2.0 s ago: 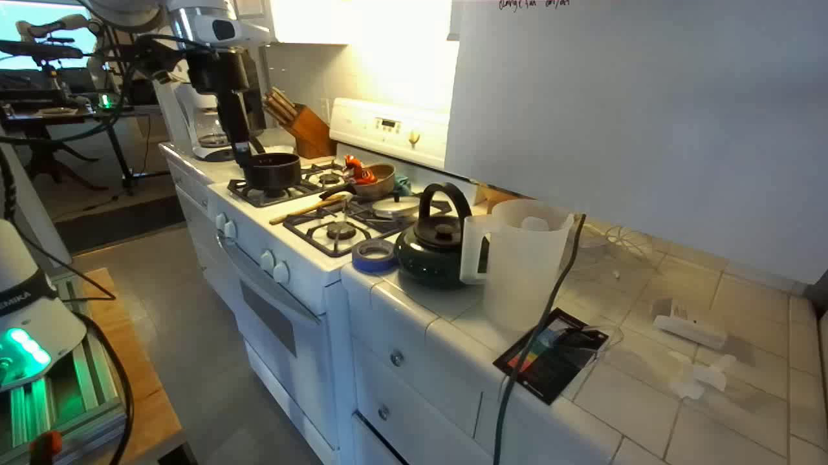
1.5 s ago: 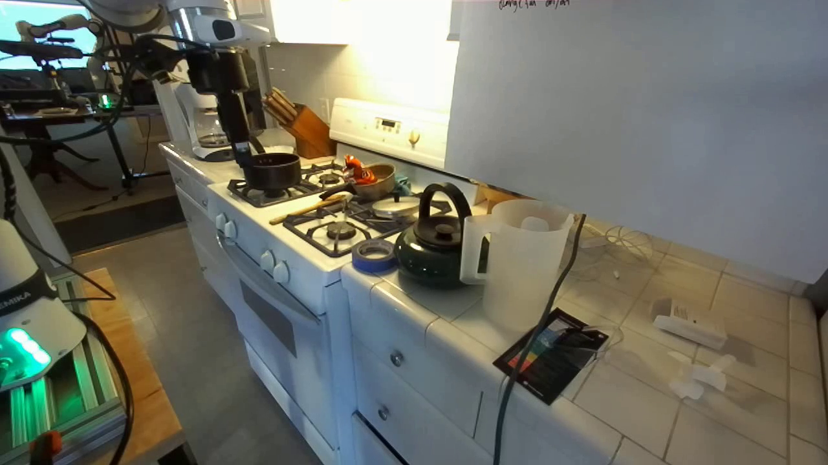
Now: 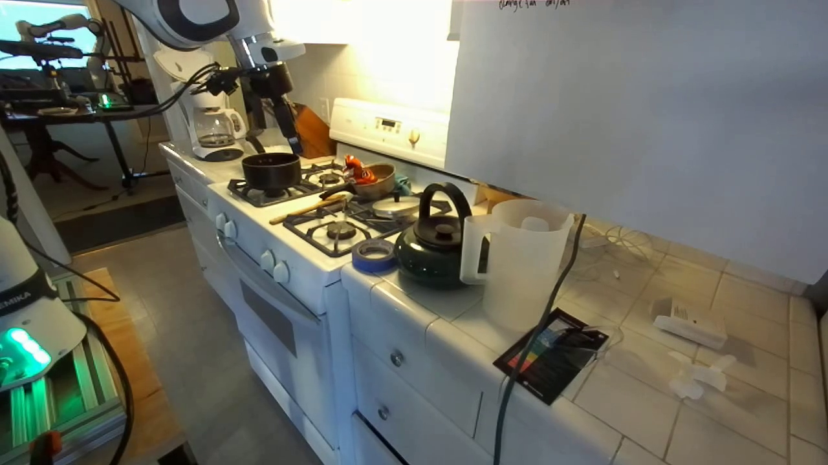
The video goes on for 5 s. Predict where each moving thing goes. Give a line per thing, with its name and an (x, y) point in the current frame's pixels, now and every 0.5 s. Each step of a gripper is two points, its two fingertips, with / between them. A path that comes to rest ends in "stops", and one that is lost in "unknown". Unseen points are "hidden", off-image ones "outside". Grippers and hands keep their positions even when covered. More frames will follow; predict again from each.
red chip bag: (360, 171) (360, 171) (360, 171) (360, 171) (360, 171) (360, 171) (361, 171) (360, 171) (343, 175) (325, 179) (317, 193)
gripper: (300, 153)/(299, 142) (296, 162)/(303, 149) (320, 156)/(332, 139) (339, 157)/(351, 140) (348, 164)/(359, 148) (350, 166)/(360, 151) (353, 164)/(358, 157) (357, 161)/(357, 160) (349, 143)/(350, 143) (324, 152)/(324, 152) (312, 184)/(312, 184)

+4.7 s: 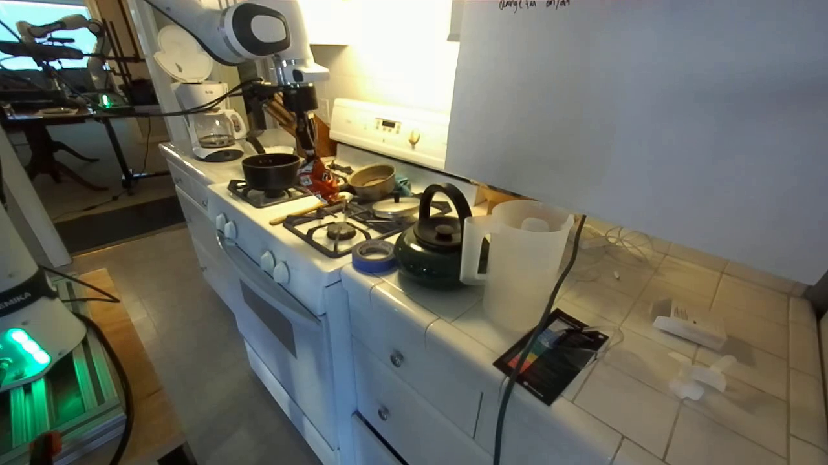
red chip bag: (320, 181) (316, 199) (329, 208) (373, 202) (407, 202) (420, 217) (436, 226) (431, 209) (433, 217) stops
gripper: (316, 163)/(316, 163) (316, 188)/(316, 188) (317, 187)/(317, 187) (369, 183)/(369, 183) (391, 184)/(391, 184) (404, 199)/(404, 199) (422, 209)/(422, 208) (419, 185)/(419, 185) (419, 194)/(419, 194) (435, 213)/(434, 212) (432, 200)/(432, 200)

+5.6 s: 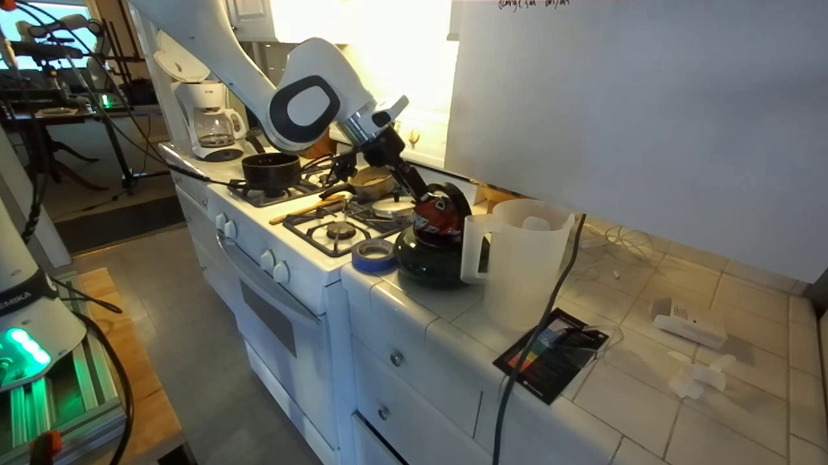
gripper: (431, 207)/(424, 203) (401, 163)/(388, 158) (350, 168)/(337, 161) (345, 169)/(335, 157) (368, 175)/(365, 162) (370, 179)/(369, 166) (372, 179)/(370, 167) (372, 186)/(370, 172) (373, 192)/(371, 181) (374, 192)/(374, 189) (376, 187)/(376, 186)

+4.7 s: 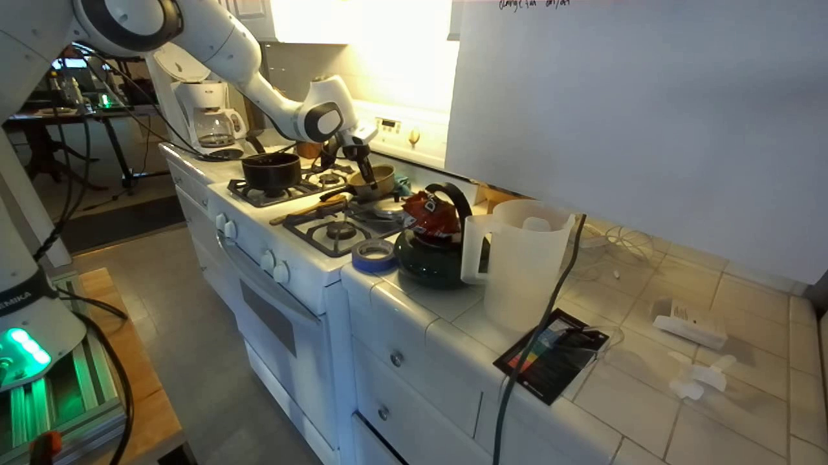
small grey saucepan with black handle: (369, 183) (365, 175) (361, 166) (355, 177) (337, 179) (332, 190) (335, 207) stops
gripper: (375, 189)/(375, 188) (377, 181)/(377, 180) (361, 164)/(362, 163) (355, 186)/(355, 185) (332, 180)/(333, 178) (323, 199)/(324, 198) (329, 213)/(330, 211) (334, 216)/(335, 214) (332, 218)/(339, 207) (329, 195)/(333, 176) (311, 170)/(303, 156)

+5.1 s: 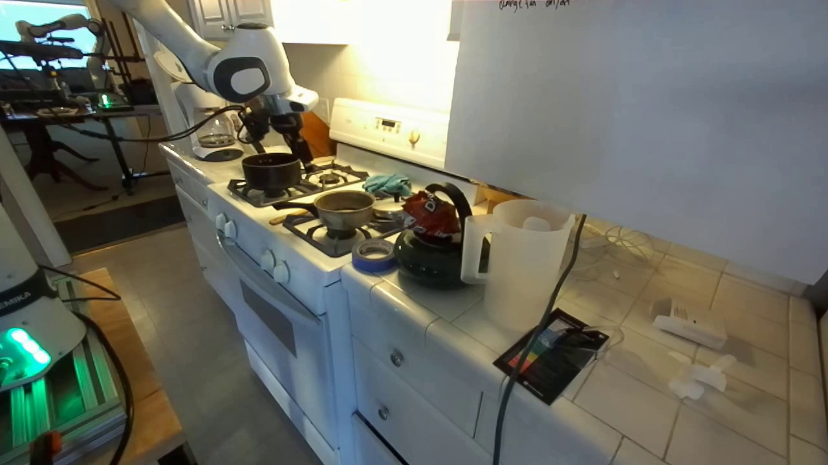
wooden spoon: (313, 207) (313, 207) (313, 207) (313, 207) (313, 207) (313, 207) (313, 207) (313, 206) (314, 202) (325, 179) (328, 164)
gripper: (310, 172)/(300, 159) (313, 193)/(294, 184) (315, 203)/(292, 197) (320, 205)/(297, 199) (315, 204)/(295, 197) (311, 206)/(294, 198) (310, 213)/(294, 205) (308, 213)/(302, 210) (309, 210)/(304, 208) (320, 188)/(316, 185) (318, 171)/(315, 168)

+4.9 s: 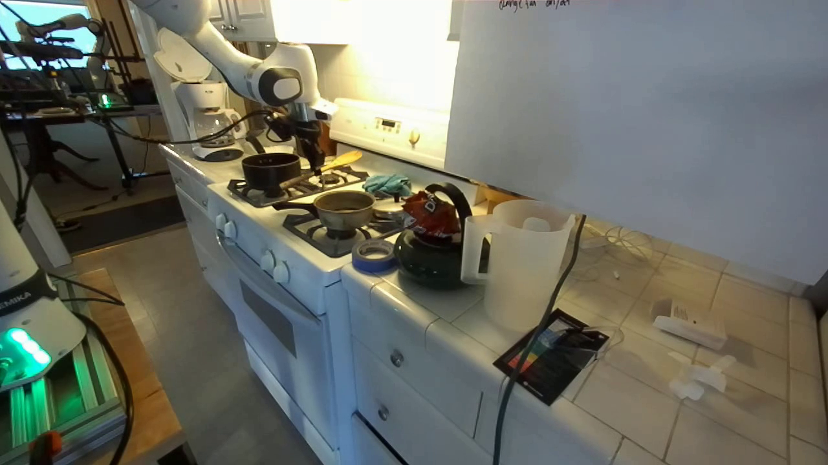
wooden spoon: (327, 167) (330, 157) (324, 153) (319, 153) (318, 158) (318, 174) (322, 185) (335, 185) (350, 184) (348, 178) (344, 172)
gripper: (319, 175)/(316, 172) (318, 165)/(317, 160) (308, 156)/(310, 150) (304, 144)/(308, 137) (299, 150)/(303, 143) (295, 164)/(300, 157) (297, 172)/(302, 166) (306, 183)/(312, 177) (326, 177)/(331, 170) (334, 165)/(338, 159) (325, 154)/(328, 147)

